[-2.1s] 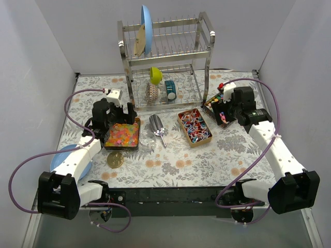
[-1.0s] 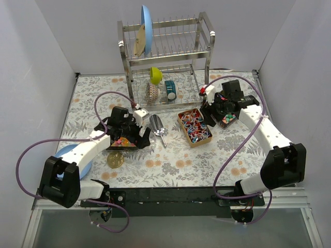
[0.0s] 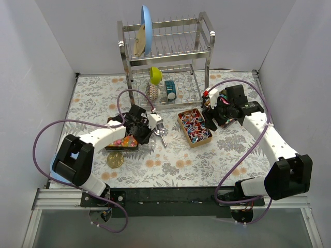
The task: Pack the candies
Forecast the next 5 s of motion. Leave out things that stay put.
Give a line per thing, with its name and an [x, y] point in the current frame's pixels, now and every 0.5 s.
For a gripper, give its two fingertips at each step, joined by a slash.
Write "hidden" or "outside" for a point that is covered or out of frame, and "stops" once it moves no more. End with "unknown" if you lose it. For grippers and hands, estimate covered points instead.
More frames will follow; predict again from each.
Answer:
clear glass jar: [148, 142] [155, 155] [171, 163] [177, 161] [182, 159] stops
metal scoop: [158, 129] [158, 129] [158, 129] [158, 129] [158, 129] [158, 129] [159, 129] [158, 130] [155, 131] [150, 130] [149, 130]
robot's left gripper: [148, 142]/[148, 143] [158, 159]/[158, 160] [174, 169]/[174, 170] [182, 157]/[183, 165] [157, 123]/[165, 133] [147, 111]/[154, 115] [149, 117]/[155, 120] [153, 119]/[156, 121] [154, 123]/[154, 123] [152, 120]/[153, 120] [145, 119]/[155, 123]
robot's right gripper: [205, 126]/[214, 116] [206, 131]/[215, 121] [208, 135]/[218, 125] [208, 131]/[219, 121] [208, 129]/[219, 120] [197, 131]/[204, 120] [189, 143]/[193, 130] [186, 155]/[188, 142] [187, 153]/[189, 140] [178, 133]/[183, 120] [179, 134]/[184, 121]

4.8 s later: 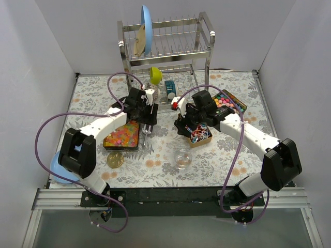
metal scoop: [147, 130] [151, 131] [151, 127] [151, 124] [151, 120] [152, 115] [155, 115] [162, 122] [168, 127] [165, 124] [166, 131]
robot's left gripper: [146, 120]/[156, 123] [145, 118]/[152, 122] [149, 122]/[150, 123] [145, 105]/[147, 104] [145, 106]/[146, 105] [141, 105]/[142, 104] [142, 105]/[143, 105] [138, 109]/[150, 106] [151, 118]/[156, 118] [152, 121]/[155, 122] [155, 128]/[156, 128]
robot's right gripper: [178, 132]/[183, 119] [179, 135]/[185, 122] [182, 136]/[188, 123] [174, 126]/[181, 113] [157, 122]/[164, 112] [157, 121]/[164, 115] [158, 121]/[160, 119] [169, 124]/[170, 124] [179, 129]/[179, 129] [176, 126]/[176, 126] [176, 127]/[178, 119]

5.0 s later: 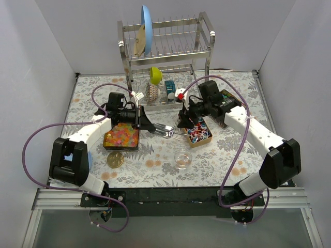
metal scoop: [166, 131] [166, 129] [166, 127] [168, 126] [198, 120] [212, 119] [215, 121] [215, 122] [215, 122] [215, 120] [215, 118]
gold tin of lollipops: [194, 127] [194, 127] [194, 127] [194, 127] [194, 127] [195, 127] [197, 127] [197, 127] [197, 127] [194, 126] [183, 129]
robot's left gripper: [155, 129]/[156, 128] [155, 127]/[156, 127] [156, 126]/[156, 125] [154, 125]/[157, 123] [164, 121]/[169, 126] [181, 126]/[181, 136] [185, 125]/[184, 135] [185, 125]/[184, 134] [187, 125]/[185, 135] [186, 129]/[186, 132] [183, 139]/[184, 141]
robot's right gripper: [177, 126]/[179, 118] [178, 131]/[178, 123] [177, 129]/[177, 125] [180, 128]/[180, 126] [208, 126]/[209, 125] [220, 127]/[221, 127] [222, 130]/[223, 129] [222, 131]/[223, 130] [222, 131]/[223, 131] [222, 130]/[223, 129] [223, 126]/[224, 125]

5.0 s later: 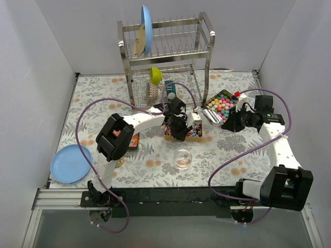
metal scoop: [215, 118] [207, 111] [203, 120] [199, 124] [197, 125] [195, 127] [192, 128] [188, 130] [184, 133] [184, 133] [187, 132]
robot's left gripper: [183, 139]/[184, 141] [166, 125]/[170, 129] [160, 134]/[160, 134] [162, 133]/[163, 134] [164, 132]/[165, 132] [164, 133]/[165, 133] [165, 132]/[165, 132] [165, 133]/[165, 133] [162, 134]/[162, 134] [160, 130]/[160, 130] [152, 123]/[155, 124]
robot's right gripper: [223, 126]/[224, 125] [223, 109]/[223, 107] [213, 119]/[212, 118] [211, 116]/[210, 115] [208, 117]/[208, 116] [205, 121]/[204, 120] [196, 124]/[196, 123] [192, 127]/[191, 126] [191, 136]/[191, 135] [191, 135]/[191, 133] [198, 129]/[198, 128]

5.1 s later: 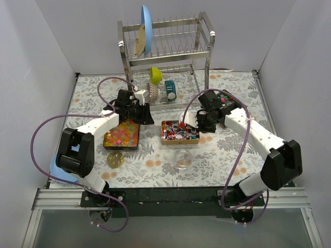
metal scoop: [187, 131] [193, 147] [191, 151] [188, 153] [185, 154] [177, 137] [163, 128] [168, 121] [177, 123] [187, 125] [196, 127]
robot's left gripper: [150, 122]/[154, 123] [141, 114]/[148, 115] [134, 111]/[142, 112] [134, 109]/[142, 110] [134, 108]/[143, 109] [148, 117]/[149, 117] [156, 123]/[156, 123] [156, 123]/[157, 123] [151, 126]/[152, 126] [156, 135]/[157, 135] [159, 139]/[159, 139]
robot's right gripper: [203, 131]/[203, 130] [214, 141]/[213, 140] [214, 144]/[214, 142] [214, 139]/[213, 138] [213, 138]/[212, 136] [200, 132]/[200, 130] [178, 128]/[178, 126] [179, 120]/[179, 118] [201, 124]/[201, 122] [211, 119]/[211, 118] [205, 121]/[205, 119]

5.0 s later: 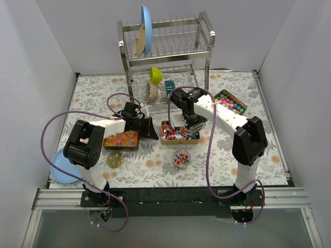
metal scoop: [196, 127] [193, 132] [185, 136] [177, 136] [178, 135] [182, 133] [187, 134] [189, 152] [187, 154] [185, 155] [184, 155]
robot's left gripper: [158, 139]/[159, 139] [161, 141]/[162, 141] [162, 142]/[163, 142] [162, 143]/[163, 143] [157, 139]/[157, 139] [157, 137]/[158, 137] [155, 129]/[157, 129] [142, 123]/[148, 124] [137, 119]/[145, 119] [138, 118]/[145, 118] [144, 120]/[145, 120]
robot's right gripper: [206, 120]/[205, 119] [203, 125]/[202, 124] [198, 131]/[198, 130] [190, 133]/[190, 131] [192, 132]/[191, 131] [197, 131]/[197, 130] [204, 135]/[203, 134] [211, 145]/[210, 144] [213, 143]/[212, 142] [212, 140]/[211, 139] [207, 138]/[207, 137]

